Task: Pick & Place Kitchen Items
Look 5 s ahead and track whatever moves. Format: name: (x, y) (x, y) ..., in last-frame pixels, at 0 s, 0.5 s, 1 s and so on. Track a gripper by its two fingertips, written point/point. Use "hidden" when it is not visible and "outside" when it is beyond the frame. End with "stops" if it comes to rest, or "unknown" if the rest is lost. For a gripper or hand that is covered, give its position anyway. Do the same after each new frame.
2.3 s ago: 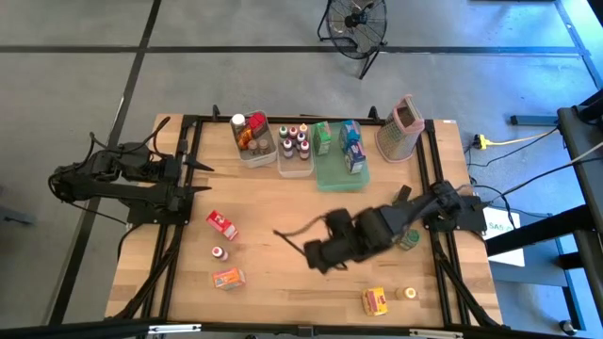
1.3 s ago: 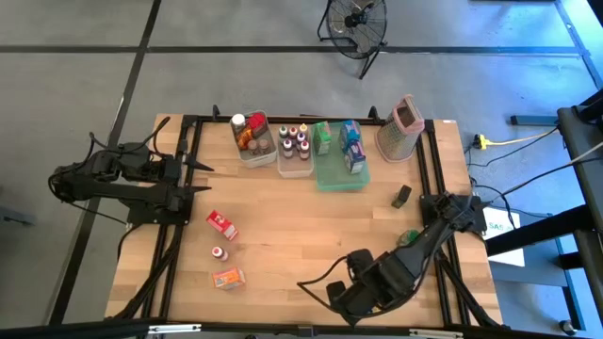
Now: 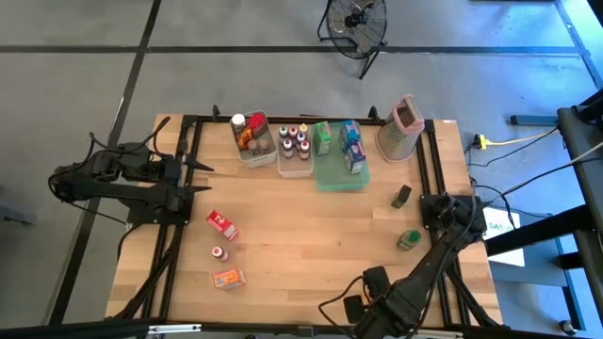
yellow carton: (375, 301) (375, 301) (375, 301) (372, 300) (363, 297) hidden hidden hidden hidden hidden hidden
robot's right gripper: (363, 305)/(390, 299) (363, 303)/(390, 298) (362, 305)/(383, 301) (366, 307)/(374, 305) (355, 301)/(361, 299) (335, 242)/(341, 239) (320, 191)/(326, 189) (323, 147)/(329, 145) (336, 123)/(342, 122) (344, 132)/(349, 131) (340, 133)/(345, 131)

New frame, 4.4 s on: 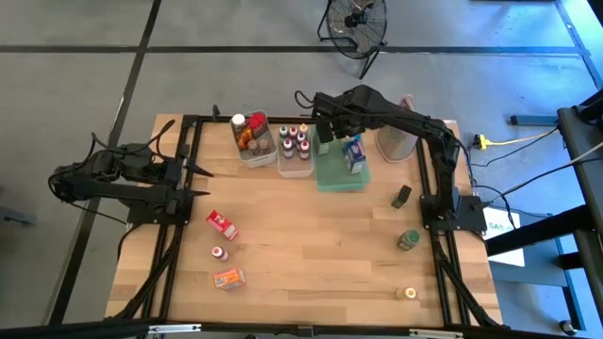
robot's right gripper: (344, 131)/(349, 130) (341, 132)/(346, 131) (335, 137)/(340, 135) (334, 137)/(339, 136) (333, 139)/(338, 138) (330, 136)/(341, 134) (331, 128)/(343, 125) (325, 132)/(338, 127) (320, 161)/(332, 156) (318, 195)/(331, 190) (320, 208)/(333, 205)

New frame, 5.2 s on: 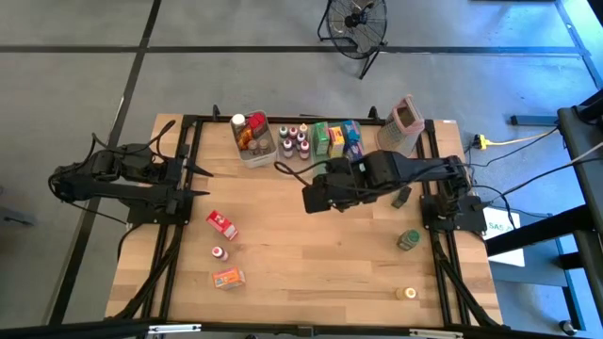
robot's right gripper: (319, 202)/(332, 200) (325, 195)/(331, 191) (336, 195)/(341, 190) (393, 188)/(399, 187) (385, 184)/(391, 183) (382, 182)/(395, 180) (394, 194)/(413, 197) (380, 201)/(399, 201) (392, 198)/(412, 200) (397, 197)/(416, 202) (391, 192)/(408, 197)

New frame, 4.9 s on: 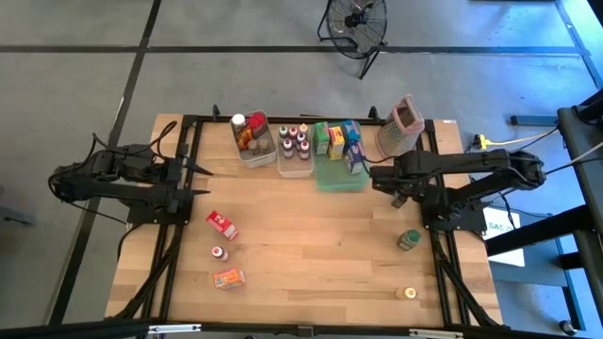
dark spice bottle with black cap: (401, 197) (401, 197) (400, 197) (401, 200) (399, 197) (346, 210) (319, 225) (316, 226) (314, 222) (314, 219) (315, 216)
robot's left gripper: (215, 176)/(212, 192) (214, 177)/(211, 193) (214, 177)/(211, 193) (214, 177)/(211, 193) (216, 179)/(213, 194) (238, 187)/(233, 203) (294, 203)/(288, 217) (314, 208)/(309, 221) (319, 215)/(314, 228) (324, 211)/(321, 225) (323, 211)/(321, 219)
robot's right gripper: (394, 193)/(412, 198) (391, 194)/(408, 199) (394, 196)/(405, 199) (396, 202)/(403, 203) (394, 197)/(402, 198) (348, 216)/(353, 212) (324, 232)/(327, 224) (321, 231)/(323, 223) (321, 225)/(322, 216) stops

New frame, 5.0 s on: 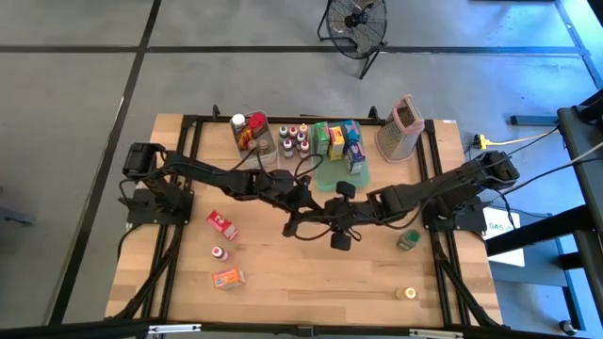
dark spice bottle with black cap: (315, 216) (317, 214) (310, 188) (288, 157) (267, 132) (265, 128) (258, 129) (263, 129) (263, 131) stops
robot's left gripper: (323, 211)/(321, 219) (324, 211)/(322, 219) (312, 186)/(311, 194) (279, 152)/(281, 160) (266, 130)/(270, 135) (265, 124)/(270, 128) (257, 122)/(262, 127) (262, 124)/(266, 128) stops
robot's right gripper: (322, 224)/(323, 215) (334, 227)/(336, 210) (349, 223)/(353, 207) stops

